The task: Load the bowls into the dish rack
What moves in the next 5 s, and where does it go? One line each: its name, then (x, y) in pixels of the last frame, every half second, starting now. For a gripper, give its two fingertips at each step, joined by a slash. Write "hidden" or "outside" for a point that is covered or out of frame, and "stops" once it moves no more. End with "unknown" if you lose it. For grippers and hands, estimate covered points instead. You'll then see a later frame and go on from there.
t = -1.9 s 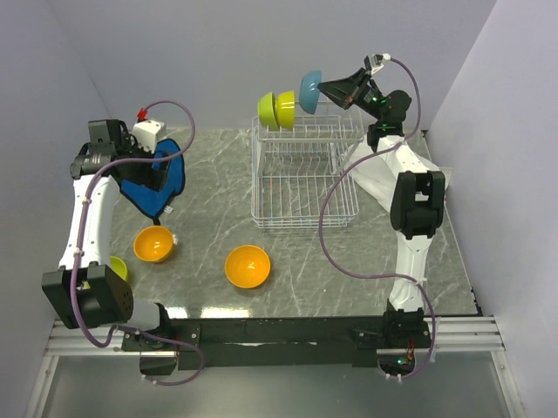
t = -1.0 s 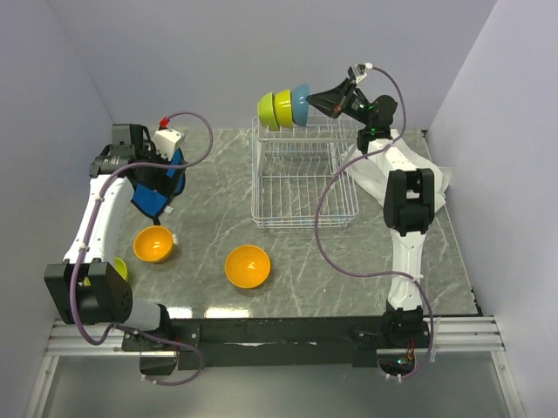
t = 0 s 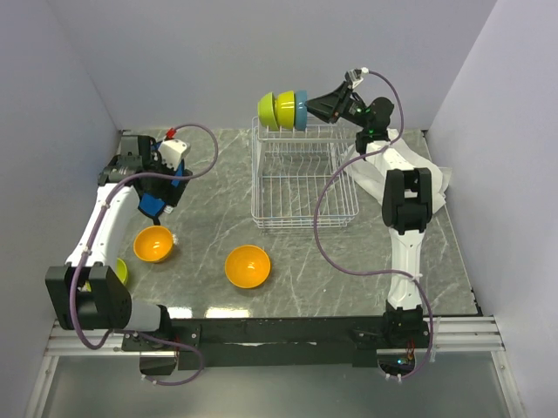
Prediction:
wide orange bowl: (248, 266) (248, 266) (248, 266) (248, 266) (248, 266) (248, 266) (253, 249) (263, 117) (322, 88) (320, 92) (328, 93)
robot's left gripper: (154, 181)/(180, 196) (149, 181)/(179, 194) (125, 198)/(162, 207) (124, 209)/(162, 218) (123, 210)/(162, 219) (124, 211)/(162, 220) (127, 209)/(164, 218) (138, 160)/(172, 174) (151, 120)/(179, 130) (145, 122)/(174, 136) (148, 135)/(175, 152)
robot's right gripper: (305, 103)/(304, 107) (329, 100)/(332, 104) (288, 257)/(288, 242) (277, 293)/(271, 282) (271, 287)/(265, 279) (264, 283)/(260, 277) (262, 276)/(262, 276) (265, 135)/(265, 135) (327, 87)/(327, 87) (329, 87)/(329, 87) (337, 88)/(337, 88)

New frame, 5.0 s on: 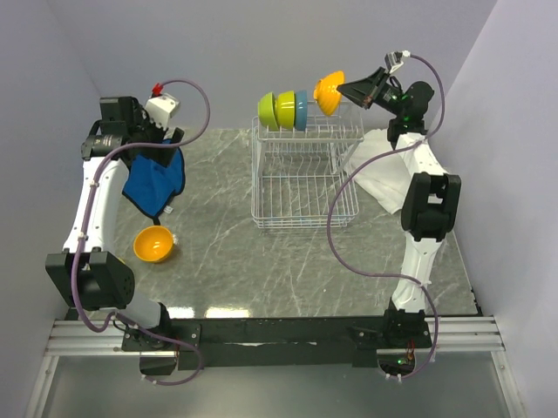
wide orange bowl: (329, 93) (319, 104) (312, 109) stops
deep orange bowl: (153, 244) (153, 244) (153, 244) (153, 244) (153, 244) (153, 244) (153, 244) (153, 244) (153, 243) (169, 214) (202, 169)
robot's left gripper: (148, 136)/(175, 153) (153, 143)/(179, 160) (162, 146)/(187, 165) (162, 148)/(187, 166) (114, 150)/(148, 161) (71, 186)/(112, 183) (83, 165)/(124, 161) (75, 158)/(118, 152) (79, 164)/(121, 158) (83, 162)/(125, 157) (106, 143)/(145, 139)
robot's right gripper: (336, 88)/(336, 88) (325, 98)/(325, 98) (322, 101)/(322, 104) (329, 102)/(328, 107) (309, 110)/(316, 103) (223, 213)/(222, 198) (180, 252)/(172, 237) (172, 258)/(163, 246) (166, 262)/(161, 256) (171, 261)/(171, 261) (200, 192)/(200, 192)

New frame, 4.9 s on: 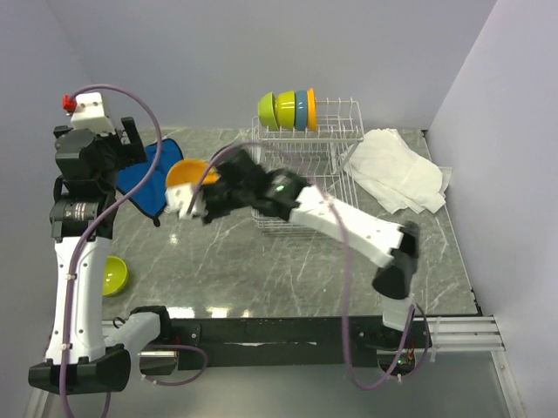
deep orange bowl: (190, 179) (285, 106) (335, 79) (330, 91) (329, 100) (327, 106) (324, 109) stops
robot's left gripper: (96, 141)/(136, 135) (155, 166)/(185, 166) (167, 161)/(194, 172) (164, 155)/(190, 167) (156, 148)/(183, 162) (157, 151)/(184, 164) (161, 156)/(188, 169) (164, 155)/(190, 169) (149, 190)/(174, 209) (129, 254)/(148, 269) (119, 269)/(135, 276)
robot's right gripper: (193, 207)/(193, 207) (279, 105)/(279, 105) (338, 72)/(338, 72) (335, 82)/(335, 82) (333, 90)/(333, 90) (329, 96)/(329, 96) (324, 98)/(324, 98) (324, 99)/(324, 104) (356, 92)/(355, 100) (356, 94)/(357, 99) (355, 93)/(361, 94)

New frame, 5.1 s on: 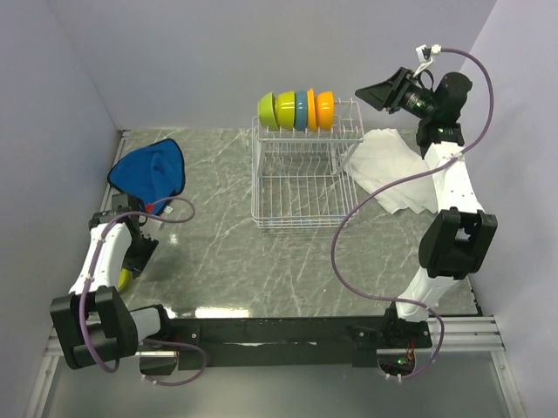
lime green bowl: (109, 275) (112, 273) (124, 242) (216, 220) (241, 249) (242, 261) (242, 261) (242, 261) (242, 261) (243, 259) (234, 237)
robot's left gripper: (121, 271)/(136, 276) (126, 274)/(134, 276) (139, 254)/(139, 255) (217, 239)/(217, 239) (239, 269)/(239, 269) (240, 276)/(239, 283) (211, 214)/(223, 237) (131, 210)/(160, 202) (116, 216)/(145, 203) (116, 221)/(145, 207) (120, 218)/(147, 205)
robot's right gripper: (355, 91)/(362, 91) (355, 79)/(364, 78) (351, 93)/(360, 92) (354, 132)/(367, 123) (359, 158)/(373, 146) (358, 167)/(371, 154) (320, 202)/(323, 180) (273, 264)/(264, 246) (264, 274)/(253, 261) (262, 275)/(258, 272) (251, 262)/(251, 262)

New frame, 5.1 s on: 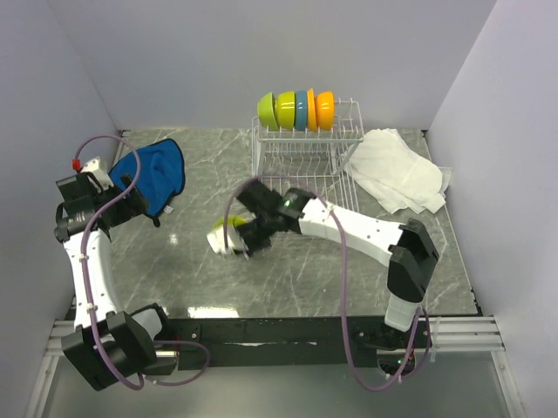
lime green bowl: (233, 234) (280, 110) (345, 81) (357, 83) (353, 96) (348, 102) (344, 105) (345, 107) stops
robot's left gripper: (121, 215)/(148, 202) (169, 191)/(196, 193) (181, 179)/(207, 189) (171, 171)/(196, 186) (166, 169)/(190, 185) (174, 172)/(197, 189) (175, 173)/(198, 189) (177, 171)/(200, 188) (177, 170)/(200, 188) (181, 161)/(205, 176) (174, 120)/(204, 127)
robot's right gripper: (242, 252)/(242, 252) (280, 117)/(280, 117) (356, 76)/(356, 76) (366, 79)/(366, 79) (362, 91)/(362, 91) (357, 96)/(357, 96) (350, 98)/(350, 98) (350, 103)/(350, 103) (353, 105)/(352, 107) (366, 99)/(368, 108) (377, 114)/(404, 119)

